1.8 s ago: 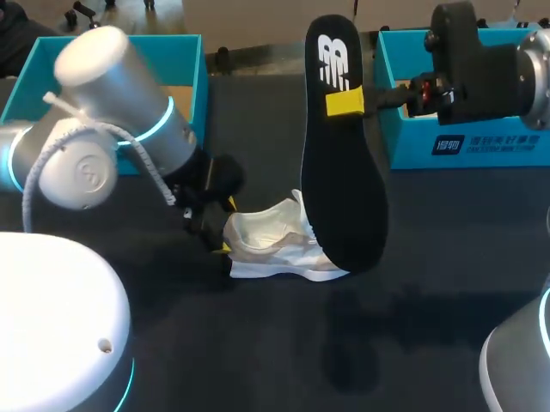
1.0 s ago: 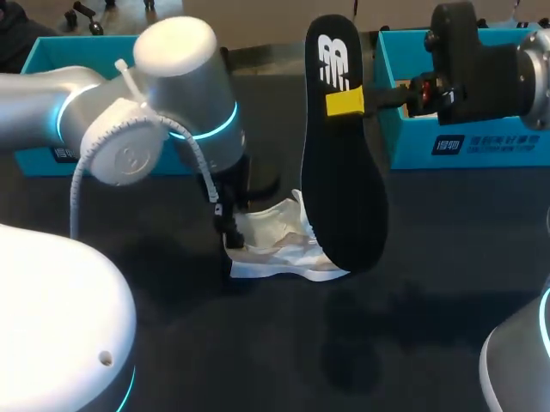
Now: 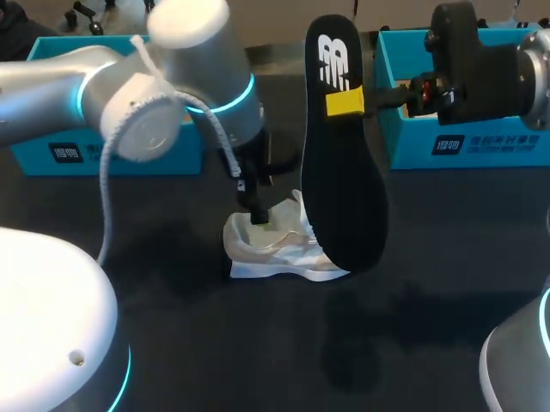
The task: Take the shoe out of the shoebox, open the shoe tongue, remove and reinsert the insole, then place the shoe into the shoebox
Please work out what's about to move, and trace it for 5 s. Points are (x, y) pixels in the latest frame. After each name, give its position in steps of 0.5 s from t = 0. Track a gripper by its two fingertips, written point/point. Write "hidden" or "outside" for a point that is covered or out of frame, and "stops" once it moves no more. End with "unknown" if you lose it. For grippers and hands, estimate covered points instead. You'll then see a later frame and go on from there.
white and beige sneaker: (296, 243) (296, 243) (296, 243) (295, 241) (289, 223) (283, 220) (279, 218) (275, 215) (271, 212) (283, 224) (294, 236)
robot's left gripper: (266, 186)/(265, 223) (285, 196)/(285, 227) (286, 214)/(286, 226) (286, 226)/(286, 227) (288, 204)/(287, 205) (277, 201)/(277, 202) (272, 200)/(271, 201) (272, 191)/(271, 192) (274, 194)/(272, 194) (286, 198)/(284, 198) (306, 217)/(304, 217)

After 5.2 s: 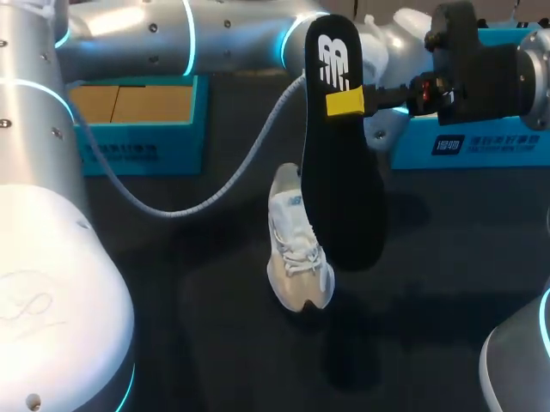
black and blue insole: (342, 152) (342, 152) (342, 152) (361, 148) (379, 147) (398, 159) (403, 163) (409, 158) (428, 148) (425, 130) (402, 121)
robot's left gripper: (310, 224)/(308, 223) (315, 238)/(307, 235) (345, 229)/(306, 220) (356, 198)/(313, 194) (346, 160)/(301, 162) (334, 135)/(285, 142) (318, 105)/(265, 119) (314, 83)/(262, 107) (307, 78)/(258, 108) (305, 79)/(257, 111) (312, 69)/(266, 104)
robot's right gripper: (327, 108)/(327, 108) (327, 108)/(327, 108) (327, 108)/(327, 108) (338, 92)/(338, 93) (381, 102)/(381, 102) (412, 115)/(411, 116) (409, 118)/(409, 119) (417, 114)/(416, 115) (438, 103)/(437, 104) (424, 86)/(424, 87) (384, 78)/(384, 79)

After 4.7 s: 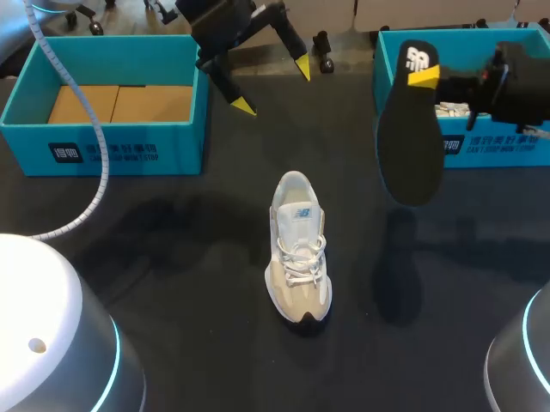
black and blue insole: (412, 126) (396, 117) (386, 111) (382, 108) (366, 102) (346, 100) (343, 97) (345, 92) (329, 92) (313, 93) (305, 93)
robot's left gripper: (305, 79)/(257, 110) (310, 70)/(267, 105) (312, 51)/(280, 92) (312, 57)/(294, 102) (316, 71)/(306, 116) (332, 75)/(328, 118) (345, 91)/(344, 101) (348, 92)/(348, 95) (332, 94)/(331, 98) (315, 94)/(315, 97) (309, 91)/(309, 94)
robot's right gripper: (408, 83)/(407, 84) (375, 77)/(374, 78) (372, 73)/(372, 74) (369, 74)/(369, 75) (354, 65)/(354, 67) (334, 64)/(334, 65) (329, 62)/(329, 64) (330, 61)/(330, 80) (346, 68)/(347, 113) (371, 78)/(371, 120) (382, 84)/(379, 126)

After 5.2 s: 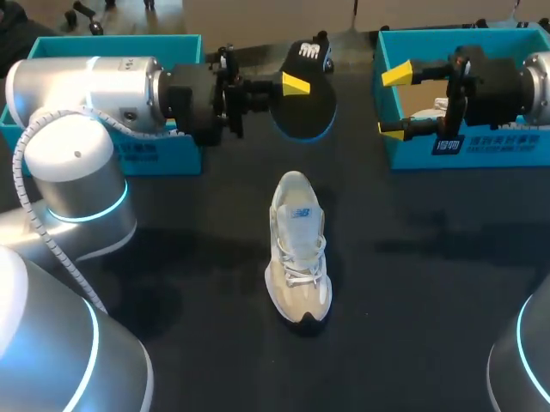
black and blue insole: (304, 93) (302, 103) (304, 106) (303, 101) (305, 105) (311, 112) (312, 120) (315, 129) (316, 135) stops
robot's left gripper: (309, 91)/(309, 94) (307, 98)/(307, 103) (308, 104)/(308, 108) (309, 96)/(309, 99) (309, 93)/(309, 94) (314, 89)/(315, 88) (311, 91)/(312, 89) (315, 99)/(315, 96) (317, 105)/(317, 102) stops
robot's right gripper: (382, 84)/(379, 126) (382, 84)/(379, 126) (382, 84)/(379, 126) (382, 84)/(379, 126) (382, 84)/(379, 126) (382, 84)/(379, 126) (374, 80)/(377, 120) (351, 66)/(369, 107) (329, 55)/(362, 96) (306, 49)/(353, 84) (309, 60)/(367, 81)

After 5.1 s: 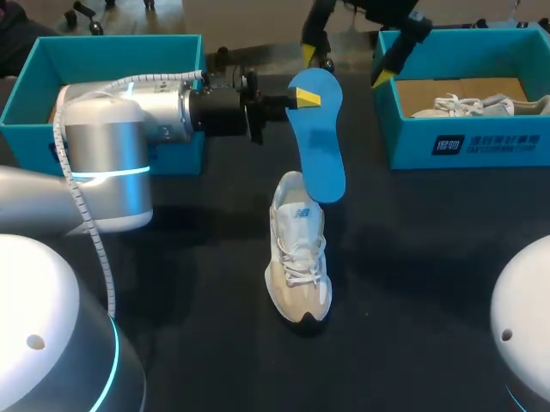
black and blue insole: (318, 134) (318, 134) (318, 135) (318, 136) (318, 136) (318, 136) (318, 136) (316, 133) (308, 119) (300, 106) (293, 92)
robot's left gripper: (320, 104)/(320, 101) (320, 104)/(320, 101) (320, 104)/(320, 101) (320, 104)/(320, 101) (320, 104)/(320, 101) (320, 104)/(320, 101) (320, 104)/(320, 101) (320, 103)/(320, 101) (314, 102)/(314, 100) (306, 93)/(306, 92) (297, 85)/(296, 86)
robot's right gripper: (309, 65)/(368, 84) (303, 74)/(363, 81) (304, 76)/(364, 83) (304, 75)/(364, 82) (300, 87)/(359, 91) (321, 101)/(378, 106) (338, 100)/(392, 109) (353, 106)/(399, 120) (364, 109)/(401, 130) (370, 110)/(397, 136) (371, 106)/(391, 136)

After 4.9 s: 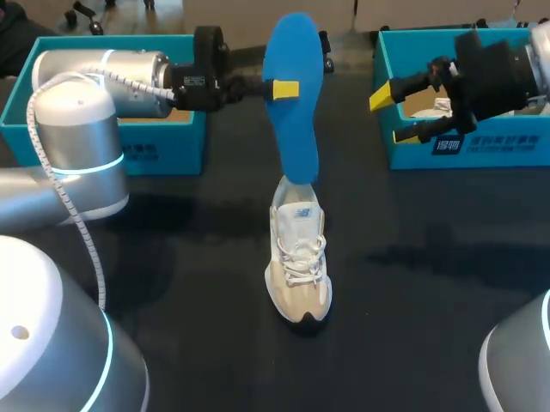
black and blue insole: (294, 95) (290, 81) (287, 67) (288, 72) (288, 78) (287, 79) (289, 84) (297, 88) (307, 89) (317, 90) (323, 91)
robot's left gripper: (298, 87)/(298, 88) (296, 79)/(296, 81) (292, 69)/(292, 72) (292, 71)/(292, 75) (292, 84)/(292, 88) (289, 82)/(289, 85) (293, 89)/(293, 91) (303, 94)/(303, 96) (315, 96)/(315, 98) (325, 95)/(325, 98) (328, 95)/(328, 98)
robot's right gripper: (371, 107)/(393, 136) (371, 103)/(384, 137) (373, 107)/(379, 141) (371, 110)/(376, 144) (369, 106)/(375, 141) (365, 103)/(371, 137) (357, 98)/(364, 131) (342, 95)/(350, 127) (332, 104)/(336, 121) (325, 108)/(328, 123) (323, 109)/(325, 121)

